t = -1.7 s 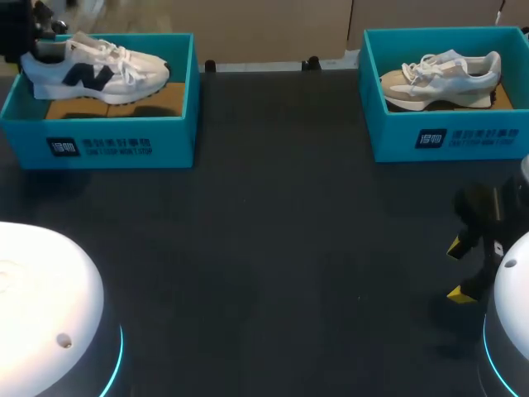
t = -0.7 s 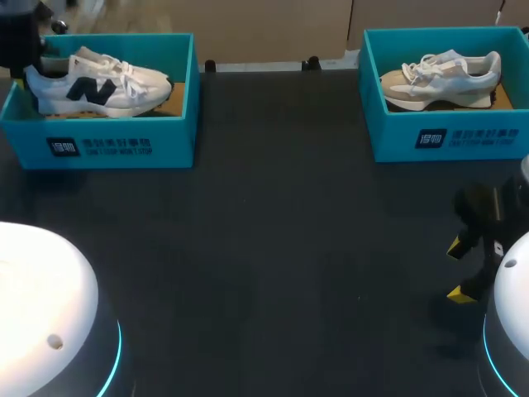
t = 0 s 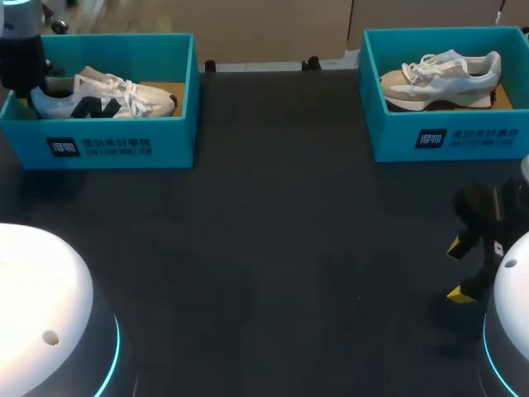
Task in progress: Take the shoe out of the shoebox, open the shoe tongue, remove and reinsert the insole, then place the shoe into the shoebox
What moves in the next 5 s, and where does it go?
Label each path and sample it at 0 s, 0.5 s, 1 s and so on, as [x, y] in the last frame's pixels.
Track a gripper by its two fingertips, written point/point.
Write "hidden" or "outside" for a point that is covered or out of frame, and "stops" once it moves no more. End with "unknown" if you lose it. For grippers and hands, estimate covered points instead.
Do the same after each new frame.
white sneaker with black logo: [103, 103] [105, 105] [109, 108] [110, 114] [109, 118] [110, 121] stops
robot's left gripper: [39, 107]/[31, 106] [43, 111]/[35, 111] [47, 110]/[39, 110] [48, 121]/[40, 120] [50, 129]/[42, 129] [51, 129]/[43, 129] [53, 133]/[45, 132] [68, 124]/[32, 124] [67, 105]/[27, 104] [46, 80]/[2, 80] [37, 78]/outside

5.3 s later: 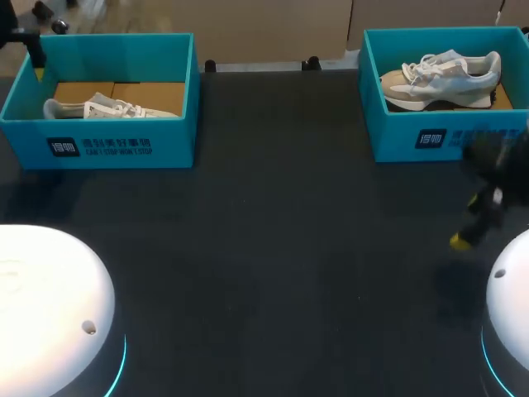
robot's right gripper: [456, 245]/[470, 214] [453, 209]/[478, 186] [449, 145]/[488, 130] [445, 121]/[488, 112] [440, 86]/[484, 75] [438, 72]/[481, 64] [459, 62]/[501, 56] [460, 58]/[501, 52] [468, 61]/[508, 55] [473, 66]/[511, 59] [483, 71]/[510, 65]

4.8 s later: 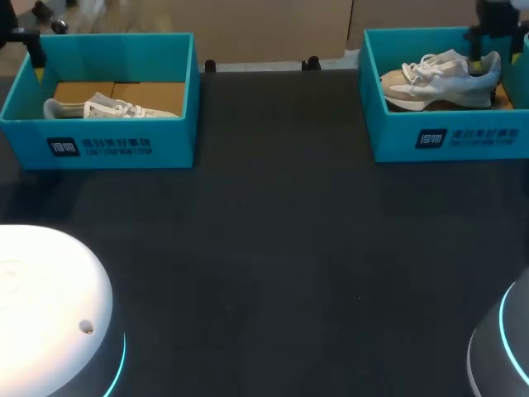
beige and white sneaker: [442, 82] [442, 82] [442, 82] [442, 82] [442, 82] [442, 82] [440, 82] [441, 71] [450, 47] [458, 26] [443, 22]
robot's right gripper: [481, 68]/[509, 63] [481, 75]/[511, 69] [479, 82]/[508, 77] [477, 87]/[503, 83] [476, 87]/[502, 83] [478, 86]/[503, 83] [487, 85]/[494, 85] [493, 72]/[500, 72] [508, 47]/[515, 46] [520, 26]/[527, 25] [516, 17]/[524, 16]

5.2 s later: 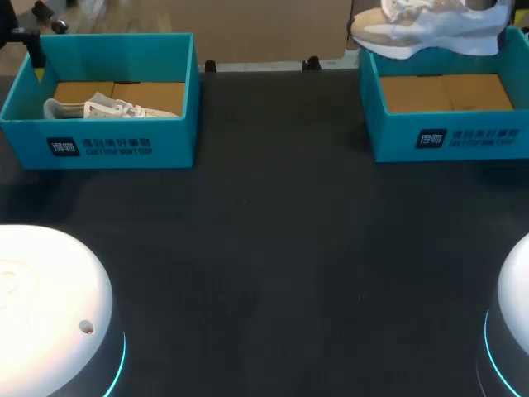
beige and white sneaker: [431, 24] [424, 48] [416, 72] [397, 119] [376, 151] [343, 183] [310, 221] [278, 259] [258, 277] [255, 284] [256, 285]
robot's right gripper: [503, 26]/[511, 25] [500, 36]/[509, 35] [492, 70]/[501, 69] [477, 118]/[486, 118] [456, 145]/[465, 144] [407, 200]/[416, 200] [402, 208]/[411, 208] [356, 257]/[365, 256] [342, 262]/[350, 261] [334, 273]/[342, 272] [334, 272]/[341, 271]

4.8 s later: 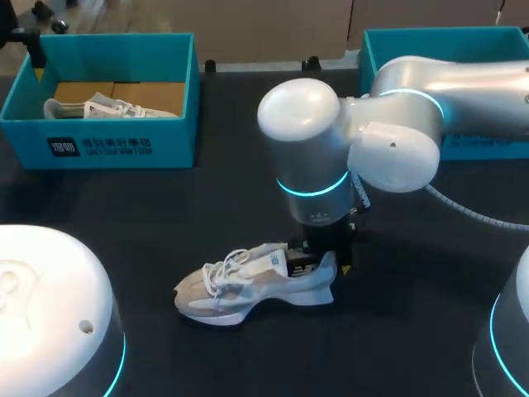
robot's right gripper: [334, 272]/[341, 271] [334, 275]/[342, 274] [323, 275]/[343, 273] [303, 264]/[350, 254] [321, 254]/[363, 236] [354, 245]/[387, 226] [389, 252]/[396, 229] [420, 258]/[404, 227] [422, 269]/[408, 230] [412, 277]/[406, 240] [400, 282]/[397, 245]

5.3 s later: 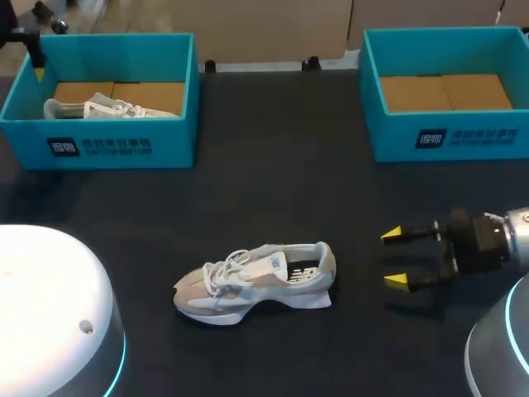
robot's left gripper: [37, 78]/outside [37, 78]/outside [37, 78]/outside [37, 78]/outside [37, 78]/outside [37, 78]/outside [37, 78]/outside [37, 78]/outside [37, 78]/outside [37, 78]/outside [55, 87]/[8, 90]
robot's right gripper: [384, 280]/[382, 244] [377, 288]/[374, 250] [348, 288]/[343, 250] [335, 292]/[328, 254] [325, 292]/[318, 254] [319, 294]/[312, 256] [312, 297]/[306, 259] [307, 299]/[300, 260] [303, 295]/[297, 263] stops

